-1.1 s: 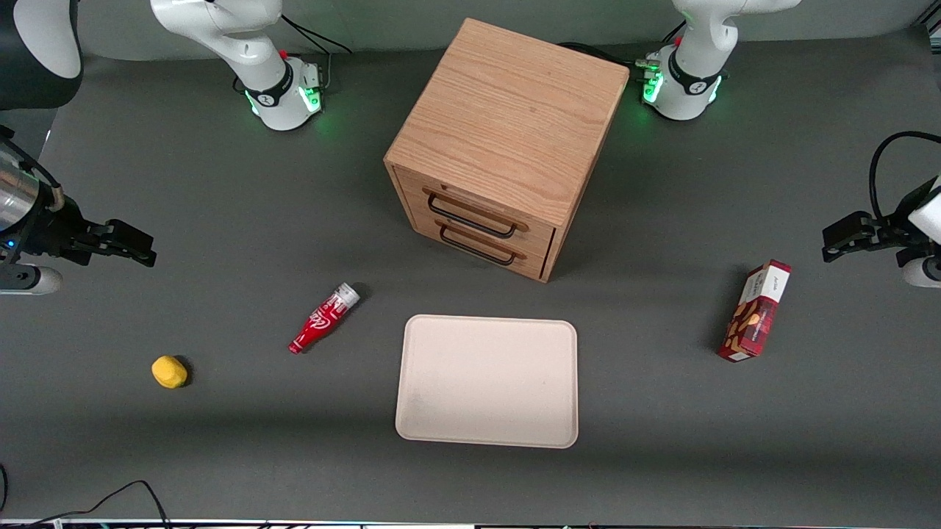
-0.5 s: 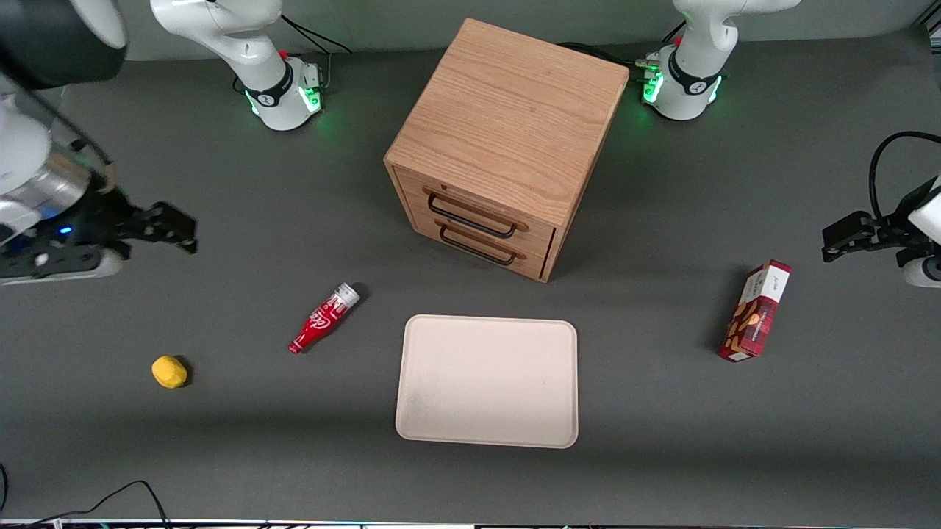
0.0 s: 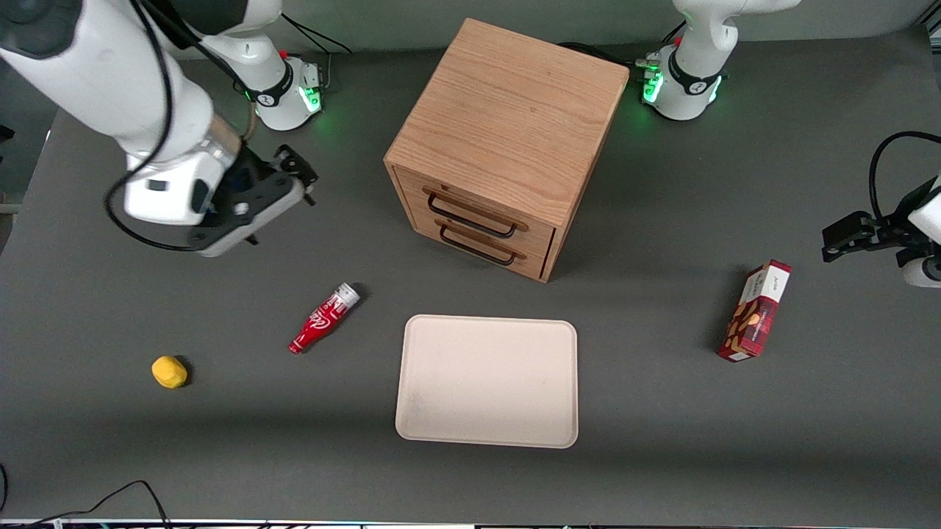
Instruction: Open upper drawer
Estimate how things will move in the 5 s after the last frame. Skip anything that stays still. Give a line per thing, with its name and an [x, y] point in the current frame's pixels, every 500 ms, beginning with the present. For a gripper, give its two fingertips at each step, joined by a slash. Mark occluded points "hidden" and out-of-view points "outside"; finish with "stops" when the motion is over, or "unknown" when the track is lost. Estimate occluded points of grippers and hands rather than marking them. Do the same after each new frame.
upper wooden drawer with black handle: [496, 162] [496, 162] [496, 162] [496, 162] [496, 162] [495, 162] [493, 168] [480, 194] [464, 227] [450, 256] [447, 263]
gripper: [253, 238]/[306, 203] [369, 231]/[401, 184] [424, 252]/[449, 205] [452, 252]/[473, 207] [458, 257]/[476, 212] [452, 265]/[469, 221] [451, 275]/[467, 231] [434, 313]/[453, 268] [415, 354]/[439, 309] [394, 389]/[423, 345] [387, 395]/[417, 351]

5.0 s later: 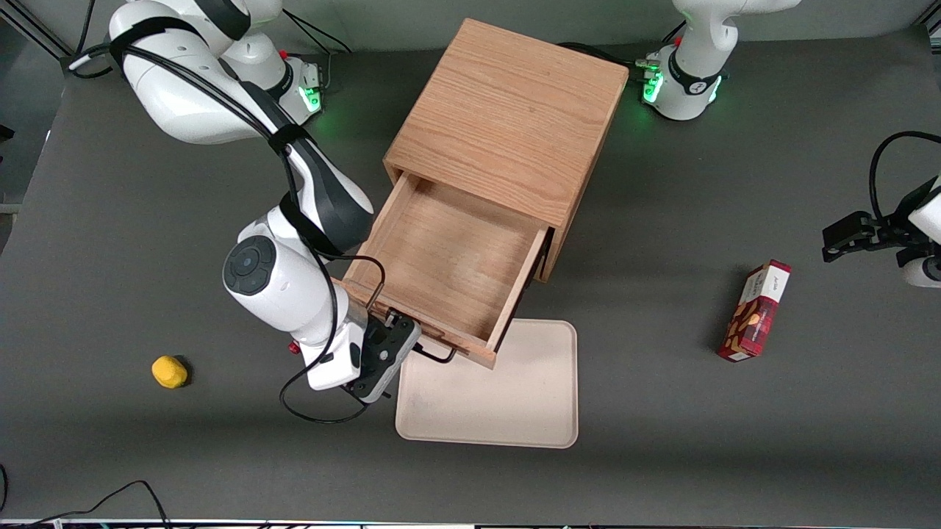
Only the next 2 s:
gripper: [387, 395]/[417, 351] [393, 389]/[423, 346] [398, 368]/[426, 325] [393, 350]/[421, 305] [260, 356]/[305, 316]

